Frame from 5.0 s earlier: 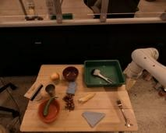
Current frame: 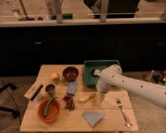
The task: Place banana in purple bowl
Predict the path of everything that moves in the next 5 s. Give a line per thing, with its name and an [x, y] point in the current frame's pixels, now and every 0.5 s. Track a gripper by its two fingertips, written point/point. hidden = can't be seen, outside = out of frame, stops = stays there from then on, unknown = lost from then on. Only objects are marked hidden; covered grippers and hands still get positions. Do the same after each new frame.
robot's right gripper: [97, 104]/[95, 88] [96, 105]/[94, 89] [95, 104]/[93, 89] [94, 105]/[92, 90] [93, 101]/[92, 89] [91, 106]/[87, 90] [88, 107]/[84, 92] [88, 104]/[85, 95] [86, 100]/[86, 99] [87, 98]/[86, 97] [86, 96]/[86, 95]

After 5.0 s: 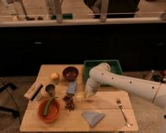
yellow banana: [85, 96] [83, 94] [81, 93] [79, 91] [77, 89] [74, 88] [72, 86] [70, 85] [68, 83] [66, 81] [64, 80]
robot's right gripper: [86, 96]/[86, 95] [84, 92]/[84, 91] [81, 90]/[81, 89] [77, 87]/[77, 86] [74, 85]/[74, 84] [72, 84]/[71, 83] [69, 84]/[69, 81] [68, 82]/[68, 81] [66, 82]/[66, 80] [65, 82]/[65, 79] [64, 81]/[64, 79]

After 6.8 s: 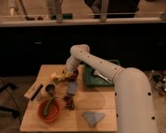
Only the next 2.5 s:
yellow banana: [64, 76] [65, 74] [66, 72] [67, 71] [68, 71] [68, 70]
robot's right gripper: [65, 76]/[65, 75] [65, 73]/[65, 72] [66, 72]/[66, 71] [67, 73]/[67, 72] [67, 72]/[67, 72] [70, 74]/[67, 69]

